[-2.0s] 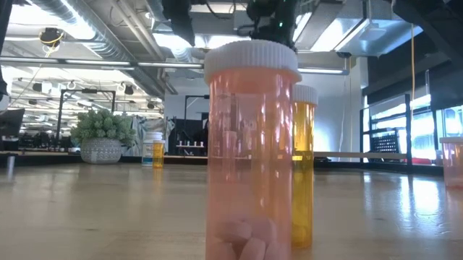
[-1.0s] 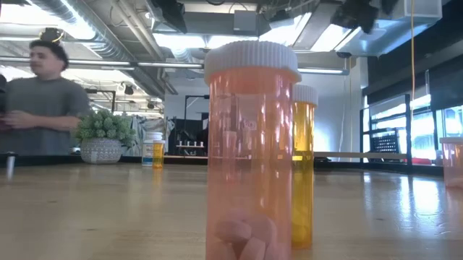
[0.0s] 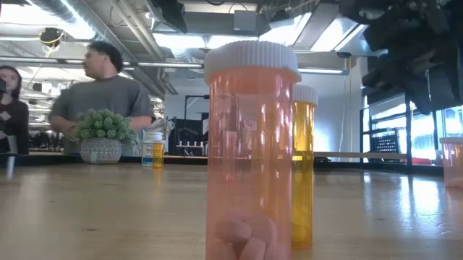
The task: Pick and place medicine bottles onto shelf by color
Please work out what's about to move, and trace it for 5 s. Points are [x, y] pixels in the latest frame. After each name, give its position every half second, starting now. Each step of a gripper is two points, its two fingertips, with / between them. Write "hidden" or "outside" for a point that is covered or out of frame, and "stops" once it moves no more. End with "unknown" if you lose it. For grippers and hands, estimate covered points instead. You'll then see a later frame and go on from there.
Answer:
pink pill bottle: [454, 162] [454, 162] [454, 162] [454, 162] [454, 162] [456, 162] [453, 162] [449, 162] [441, 162] [398, 137] [352, 101]
robot's right gripper: [460, 102]/[426, 115] outside/[437, 144] outside/[433, 143] outside/[435, 143] outside/[433, 143] outside/[444, 143] outside/[437, 146] outside/[436, 153] [450, 148]/[430, 152] [416, 129]/[405, 135] [320, 76]/[322, 83]

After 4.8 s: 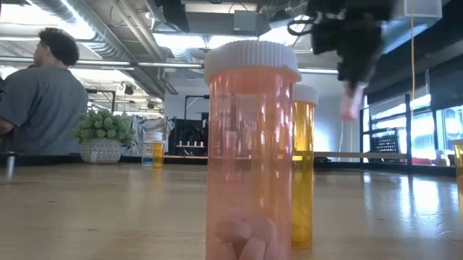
robot's right gripper: [351, 89]/[349, 96] [290, 79]/[294, 84] [276, 108]/[280, 111] [273, 128]/[277, 129] [268, 129]/[272, 130] [267, 129]/[271, 130] [269, 135]/[273, 136] stops

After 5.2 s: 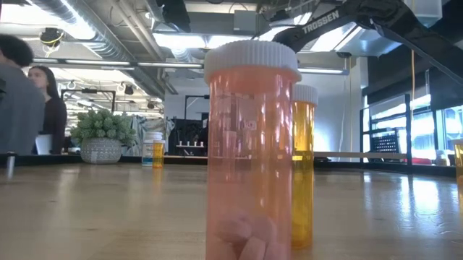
robot's left gripper: [191, 32]/[191, 24] [184, 36]/[183, 28] [169, 36]/[169, 26] [149, 19]/[151, 7] [143, 71]/[146, 60] [122, 131]/[128, 129] [127, 138]/[131, 137] [135, 131]/[139, 131] [143, 137]/[147, 136] [149, 148]/[154, 149] [152, 156]/[159, 157]
robot's right gripper: [266, 129]/[273, 131] [265, 111]/[272, 115] [265, 61]/[271, 67] [269, 29]/[273, 36] [266, 22]/[270, 30] stops

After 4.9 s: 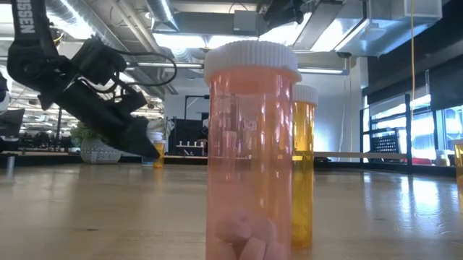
amber pill bottle: [158, 154] [161, 154] [163, 154] [164, 154] [167, 149] [178, 126] [176, 84] [183, 49] [190, 63] stops
robot's left gripper: [153, 154]/[159, 155] [160, 158]/[167, 159] [161, 161]/[168, 162] [165, 158]/[171, 159] [167, 159]/[170, 160] [182, 128]/[183, 126] [182, 88]/[182, 85] [189, 58]/[189, 55] [195, 71]/[195, 68] stops
robot's right gripper: [264, 20]/[268, 28] [264, 20]/[268, 28] [264, 20]/[268, 28] [264, 20]/[268, 28] [266, 21]/[269, 29] [265, 14]/[264, 22] [256, 20]/[250, 25] [233, 27]/[225, 28] [210, 42]/[201, 42] [200, 53]/[191, 52] [197, 57]/[188, 56]

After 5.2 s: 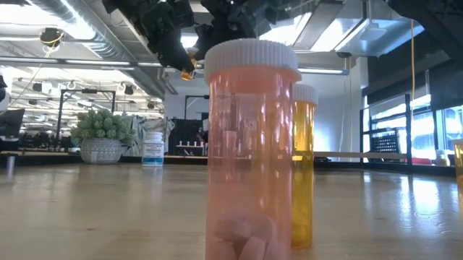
amber pill bottle: [190, 64] [190, 64] [190, 64] [191, 64] [199, 69] hidden hidden hidden hidden hidden hidden
robot's left gripper: [195, 73]/[194, 70] [194, 73]/[194, 70] [194, 75]/[194, 71] [193, 75]/[194, 69] [192, 71]/[193, 63] [183, 59]/[184, 52] [181, 61]/[182, 55] stops
robot's right gripper: [196, 57]/[189, 56] [193, 55]/[188, 56] [193, 55]/[189, 55] [195, 55]/[191, 57] [201, 60]/[198, 63] [226, 60]/[224, 64] [264, 60]/[263, 64] [288, 83]/[288, 88] [291, 111]/[294, 113] [294, 126]/[299, 127] [290, 129]/[294, 129]

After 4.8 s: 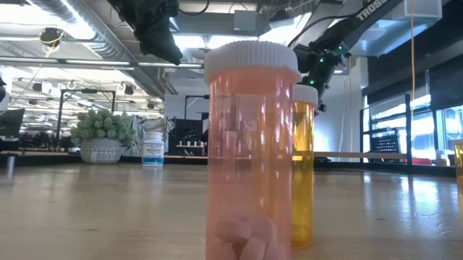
robot's left gripper: [181, 63]/[183, 58] [181, 63]/[183, 58] [181, 63]/[183, 58] [181, 63]/[183, 58] [181, 63]/[182, 58] [181, 63]/[182, 58] [181, 63]/[182, 58] [176, 68]/[178, 63] [148, 87]/[150, 83] [135, 123]/[137, 122] [128, 134]/[133, 135]
robot's right gripper: [291, 129]/[295, 130] [290, 129]/[294, 129] [291, 135]/[295, 135] [291, 135]/[295, 134] [291, 135]/[295, 134] [292, 135]/[296, 135] [291, 135]/[297, 135] [290, 113]/[297, 114] [285, 78]/[291, 80] [278, 62]/[282, 64] [273, 49]/[272, 54]

